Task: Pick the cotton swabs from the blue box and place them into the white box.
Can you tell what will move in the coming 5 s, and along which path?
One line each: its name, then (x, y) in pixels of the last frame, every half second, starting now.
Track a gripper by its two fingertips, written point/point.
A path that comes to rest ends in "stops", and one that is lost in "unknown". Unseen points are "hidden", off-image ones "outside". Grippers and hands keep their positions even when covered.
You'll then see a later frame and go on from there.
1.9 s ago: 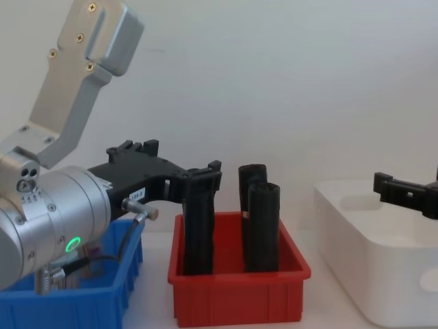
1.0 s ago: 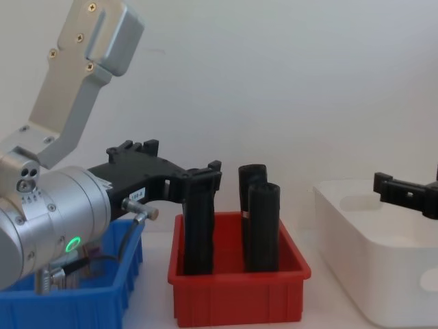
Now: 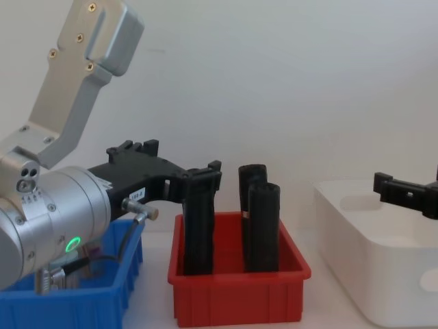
cotton swab jar with teal lid: (60, 276) (60, 276) (60, 276) (60, 276) (60, 276) (59, 276) (58, 276) (57, 276) (58, 271) (68, 242) (95, 206)
left gripper: (153, 147)/(216, 171) (146, 149)/(208, 172) (119, 160)/(179, 180) (83, 178)/(141, 195) (54, 201)/(112, 214) (39, 224)/(94, 234) (40, 235)/(88, 244) (42, 247)/(82, 253) (42, 239)/(81, 245) (53, 203)/(92, 210) (82, 163)/(119, 171)

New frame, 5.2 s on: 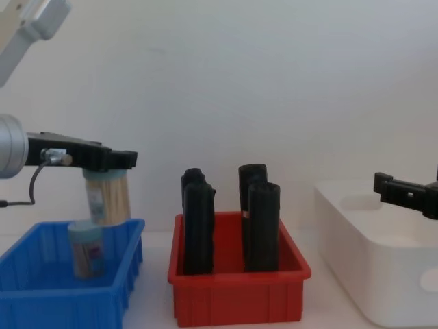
cotton swab jar with teal lid: (107, 193) (157, 177) (191, 169) (200, 167) (203, 166) stops
left gripper: (96, 149)/(133, 158) (152, 134)/(185, 143) (188, 122)/(222, 132) (196, 118)/(232, 130) (199, 116)/(236, 129) (201, 116)/(237, 129) (201, 116)/(237, 129) (201, 116)/(237, 129) (200, 116)/(237, 129) (199, 116)/(237, 129) (196, 115)/(243, 131)
right gripper: (378, 182)/(437, 171) (378, 182)/(437, 171) (378, 182)/(437, 171) (353, 182)/(412, 166) (297, 187)/(355, 163) (241, 192)/(294, 161) (206, 191)/(253, 159) (191, 185)/(238, 157) (184, 175)/(228, 155) (183, 169)/(219, 158) (186, 170)/(222, 158)

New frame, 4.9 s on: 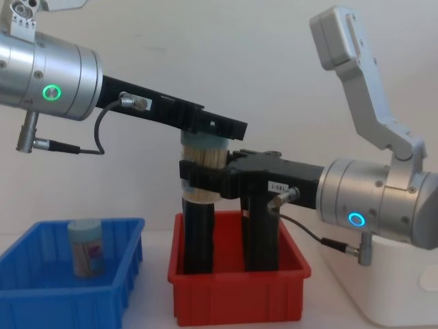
cotton swab jar with teal lid: (204, 166) (214, 168) (281, 168) (348, 168) (407, 173) (410, 189) (422, 269) (424, 273) (426, 277) (428, 281) (428, 281)
left gripper: (196, 115)/(243, 131) (196, 115)/(244, 131) (196, 115)/(244, 131) (196, 115)/(244, 131) (196, 115)/(244, 131) (196, 115)/(244, 131) (196, 115)/(244, 131) (196, 115)/(244, 131) (196, 116)/(244, 132) (196, 116)/(244, 132) (187, 127)/(239, 149)
right gripper: (183, 169)/(220, 158) (195, 171)/(231, 159) (261, 173)/(299, 163) (327, 174)/(367, 166) (385, 179)/(427, 173) (389, 194)/(428, 189) (381, 202)/(426, 196) (382, 194)/(429, 186) (382, 185)/(433, 177) (383, 176)/(436, 167) (382, 181)/(437, 171)

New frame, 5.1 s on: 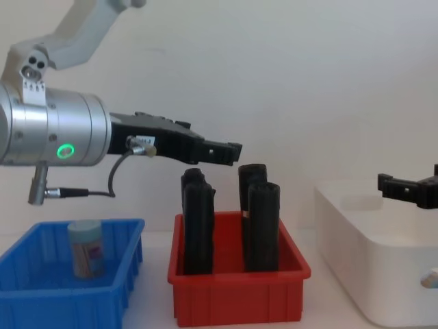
left gripper: (185, 129)/(237, 152) (173, 136)/(229, 160) (160, 143)/(221, 167) (153, 147)/(216, 171) stops
right gripper: (382, 182)/(437, 172) (381, 182)/(437, 172) (379, 182)/(437, 172) (378, 182)/(437, 171) (368, 184)/(428, 173) (338, 189)/(393, 175) (299, 195)/(348, 179) (274, 208)/(315, 189) (258, 215)/(295, 196) (244, 213)/(278, 199) (242, 209)/(265, 200)

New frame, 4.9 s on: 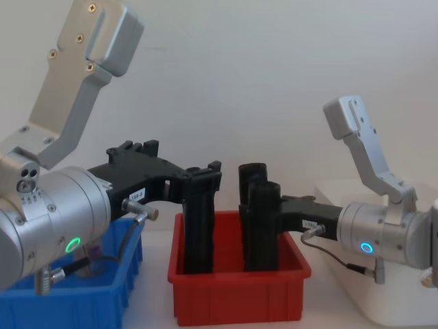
black garbage bag roll: (263, 234) (261, 222) (270, 180) (307, 143) (362, 135) (402, 160) (395, 191) (388, 222) (384, 241) stops
right gripper: (242, 212)/(265, 203) (242, 195)/(265, 186) (256, 147)/(279, 141) (294, 107)/(321, 103) (348, 98)/(378, 94) (388, 118)/(421, 114) (389, 131)/(427, 128) (391, 144)/(434, 142) (392, 152)/(437, 150) stops

